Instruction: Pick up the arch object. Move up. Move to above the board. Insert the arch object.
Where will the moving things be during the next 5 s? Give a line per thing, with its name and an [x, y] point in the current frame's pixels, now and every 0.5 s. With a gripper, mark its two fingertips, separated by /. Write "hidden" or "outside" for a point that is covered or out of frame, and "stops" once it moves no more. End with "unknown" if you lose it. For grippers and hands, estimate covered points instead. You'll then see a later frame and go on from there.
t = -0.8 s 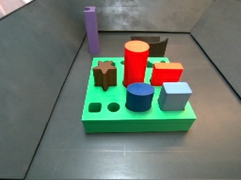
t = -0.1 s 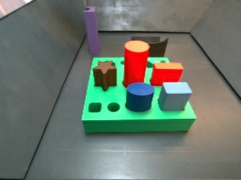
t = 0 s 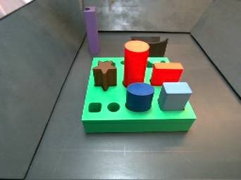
purple arch block: [92, 30] [92, 30] [91, 30] [91, 30] [90, 23] [96, 15] [104, 7] [107, 0] [103, 2] [106, 6] [111, 10]
gripper: [110, 10]/[86, 9] [106, 24]/[83, 23] [99, 23]/[89, 23] [99, 24]/[89, 23] [98, 16]/[87, 16] [102, 1]/[91, 1] outside outside outside outside outside

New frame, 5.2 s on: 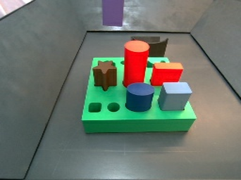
purple arch block: [113, 11] [124, 13] [136, 13] [144, 17] [148, 23] [157, 29] [164, 33] [164, 36] [165, 37] [160, 40] [156, 50]
green shape board: [136, 95] [136, 95] [136, 95] [136, 95] [136, 95] [136, 95] [136, 95] [136, 95] [136, 95] [133, 96] [131, 98]
brown star block: [105, 75] [105, 75] [105, 75] [105, 75] [105, 75] [105, 75] [105, 75] [105, 75] [105, 75] [102, 76] [99, 77]
tall red cylinder: [136, 64] [136, 64] [136, 64] [136, 64] [136, 64] [136, 64] [136, 64] [136, 64] [136, 64] [132, 64] [130, 66]
red rectangular block: [166, 74] [166, 74] [166, 74] [166, 74] [166, 74] [166, 74] [166, 74] [166, 74] [166, 74] [164, 74] [162, 76]
dark blue cylinder: [140, 97] [140, 97] [140, 97] [140, 97] [140, 97] [140, 97] [140, 97] [140, 97] [140, 97] [137, 97] [134, 100]
light blue square block: [174, 96] [174, 96] [174, 96] [174, 96] [174, 96] [174, 96] [174, 96] [174, 96] [174, 96] [172, 97] [170, 99]
gripper: outside outside outside outside [160, 14]/[149, 9] [165, 23]/[157, 18] [174, 28]/[169, 22] [167, 32]/[162, 27] [169, 32]/[166, 27] [163, 36]/[159, 30] [159, 50]/[156, 44]

